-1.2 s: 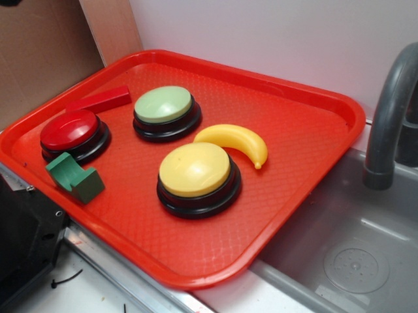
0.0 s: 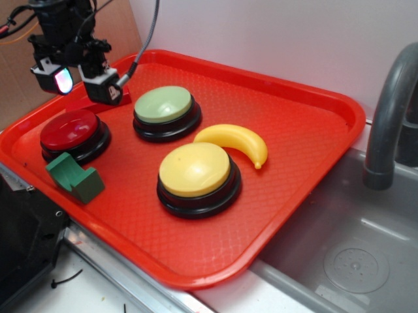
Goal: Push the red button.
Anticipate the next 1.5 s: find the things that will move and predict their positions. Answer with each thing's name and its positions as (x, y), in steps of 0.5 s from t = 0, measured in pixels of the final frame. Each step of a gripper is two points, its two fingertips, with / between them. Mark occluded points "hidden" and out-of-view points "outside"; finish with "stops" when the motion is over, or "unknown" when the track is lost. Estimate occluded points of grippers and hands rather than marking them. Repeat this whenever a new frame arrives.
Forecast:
robot's right gripper: (67, 93)/(108, 100) (48, 109)/(88, 120) (56, 116)/(93, 126) (39, 97)/(76, 104)

